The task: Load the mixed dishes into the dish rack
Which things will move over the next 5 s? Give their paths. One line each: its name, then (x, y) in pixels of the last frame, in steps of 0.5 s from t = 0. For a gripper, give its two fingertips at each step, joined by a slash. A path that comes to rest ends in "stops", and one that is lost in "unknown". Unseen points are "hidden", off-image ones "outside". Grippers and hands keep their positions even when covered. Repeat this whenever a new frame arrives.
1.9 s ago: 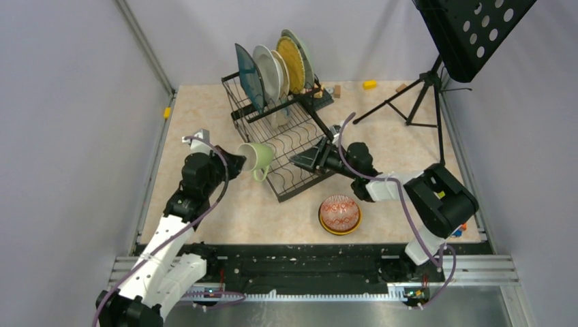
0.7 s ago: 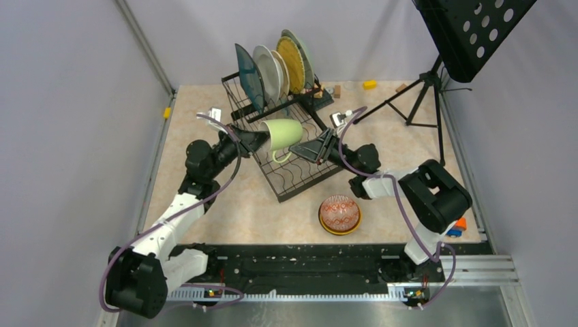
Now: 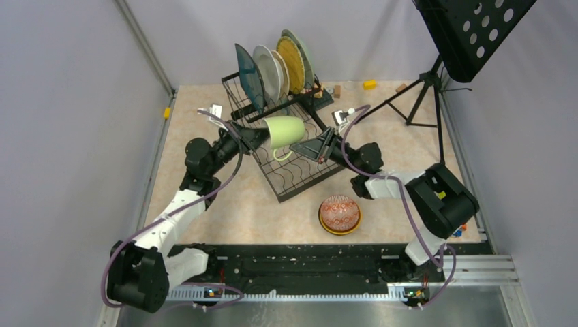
light green mug: (284, 134) (285, 136) (287, 139) (293, 142) (298, 145) (299, 145) (293, 147) (287, 152) (284, 149) stops
robot's left gripper: (272, 129)/(272, 129) (272, 131)/(274, 130) (272, 135)/(277, 133) (268, 143)/(276, 139) (259, 147)/(270, 143) (248, 153)/(264, 145) stops
robot's right gripper: (291, 145)/(291, 145) (292, 146)/(293, 146) (296, 149)/(297, 149) (303, 150)/(304, 151) (311, 158)/(312, 158) (309, 145)/(311, 145) (300, 151)/(302, 150) (293, 155)/(295, 154) (289, 152)/(291, 151) (279, 156)/(291, 150) (274, 159)/(291, 150)

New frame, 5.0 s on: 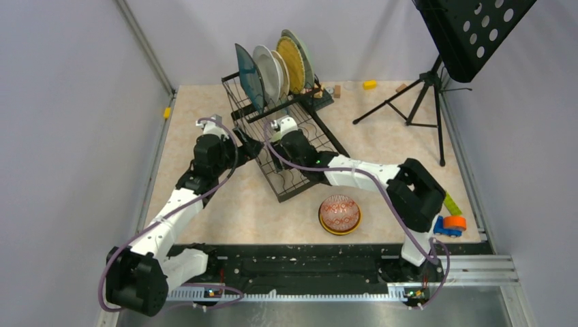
light green mug: (283, 148) (283, 148) (282, 146) (277, 138) (269, 129) (264, 125) stops
robot's left gripper: (246, 152)/(262, 143) (249, 161)/(265, 155) (251, 170)/(266, 164) stops
robot's right gripper: (275, 159)/(291, 150) (291, 162)/(299, 160) (289, 164)/(292, 163) (282, 156)/(284, 155) (280, 145)/(283, 143) (276, 139)/(279, 138) (270, 136)/(273, 135) (276, 136)/(279, 136) (267, 126)/(269, 125) (263, 132)/(266, 132) (281, 136)/(290, 135)

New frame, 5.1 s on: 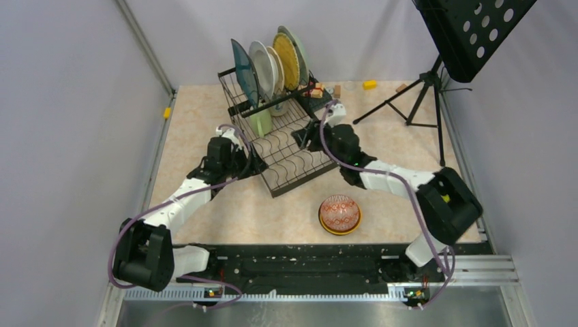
red and blue patterned bowl: (340, 213) (340, 213) (340, 213) (340, 213) (340, 213) (340, 213) (339, 213) (335, 212) (332, 189) (317, 164) (305, 155)
robot's left gripper: (252, 170)/(267, 166) (267, 158)/(283, 160) (307, 182)/(318, 191) (317, 193)/(325, 202) (323, 199)/(330, 207) (326, 203)/(329, 207) (326, 205)/(328, 206) (328, 202)/(328, 202) (325, 179)/(325, 179) (304, 157)/(304, 157) (296, 151)/(296, 151)
robot's right gripper: (293, 132)/(304, 131) (335, 154)/(348, 157) (358, 149)/(371, 157) (363, 148)/(375, 157) (365, 150)/(377, 159) (366, 152)/(378, 161) (366, 152)/(378, 162) (363, 151)/(377, 162) (361, 147)/(378, 158) (331, 133)/(350, 138) (312, 141)/(331, 145)

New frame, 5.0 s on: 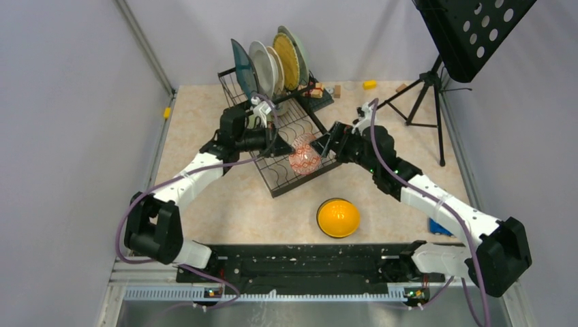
red and blue patterned bowl: (304, 154) (303, 151) (301, 148) (301, 146) (300, 146) (301, 148) (304, 147) (309, 142) (313, 130) (312, 120) (309, 117)
robot's left gripper: (295, 150)/(295, 150) (294, 148)/(294, 148) (292, 145)/(292, 145) (291, 144)/(291, 144) (291, 143)/(291, 143) (288, 144)/(291, 144) (278, 145)/(288, 146) (259, 155)/(272, 154) (252, 164)/(265, 162) stops
robot's right gripper: (312, 142)/(330, 146) (300, 147)/(315, 150) (301, 144)/(313, 147) (301, 141)/(312, 145) (302, 141)/(311, 144) (302, 144)/(313, 147) (303, 143)/(315, 145) (304, 139)/(318, 138) (305, 130)/(320, 126) (304, 125)/(319, 119) (302, 122)/(316, 116)

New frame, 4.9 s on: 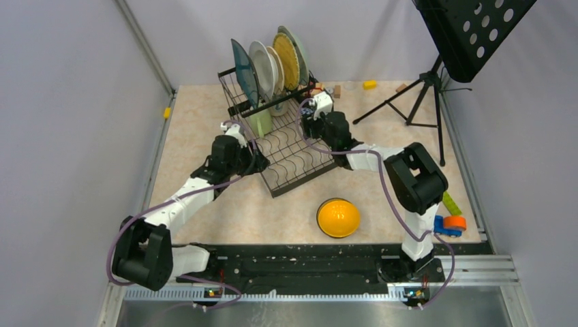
robot's left gripper: (256, 164)/(269, 162) (256, 164)/(269, 162) (256, 164)/(269, 162) (256, 164)/(269, 162) (256, 164)/(269, 162) (257, 165)/(270, 163) (257, 165)/(269, 163) (255, 161)/(268, 159) (279, 156)/(292, 163) (294, 167)/(305, 176) (293, 171)/(306, 181)
robot's right gripper: (302, 122)/(316, 116) (300, 122)/(314, 115) (299, 121)/(313, 114) (299, 123)/(313, 115) (302, 124)/(314, 118) (299, 124)/(316, 116) (301, 117)/(321, 110) (311, 125)/(334, 120) (335, 142)/(358, 144) (341, 155)/(363, 165) (353, 176)/(367, 182)

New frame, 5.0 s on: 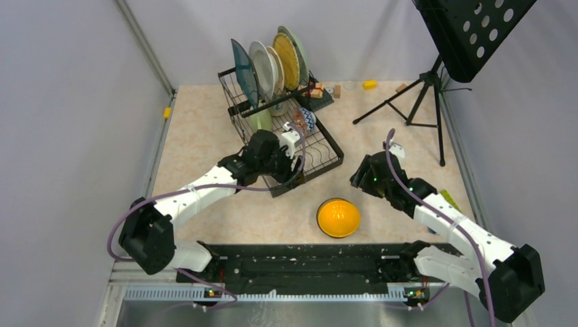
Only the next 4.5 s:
yellow bowl: (339, 219) (339, 219) (339, 219) (339, 219) (339, 219) (339, 219) (339, 217) (339, 211) (338, 202) (334, 190)
robot's left gripper: (293, 170)/(306, 181) (283, 161)/(303, 172) (281, 159)/(301, 170) (278, 159)/(299, 170) (278, 159)/(299, 170) (279, 159)/(299, 170) (272, 159)/(294, 169) (271, 160)/(293, 169) (276, 161)/(297, 170) (306, 167)/(320, 177)
robot's right gripper: (353, 178)/(365, 184) (352, 201)/(362, 203) (351, 208)/(361, 209) (352, 210)/(359, 210) (355, 211)/(360, 211) (354, 211)/(361, 211) (356, 210)/(358, 210) (356, 201)/(357, 201) (355, 195)/(356, 195) (354, 185)/(354, 185)

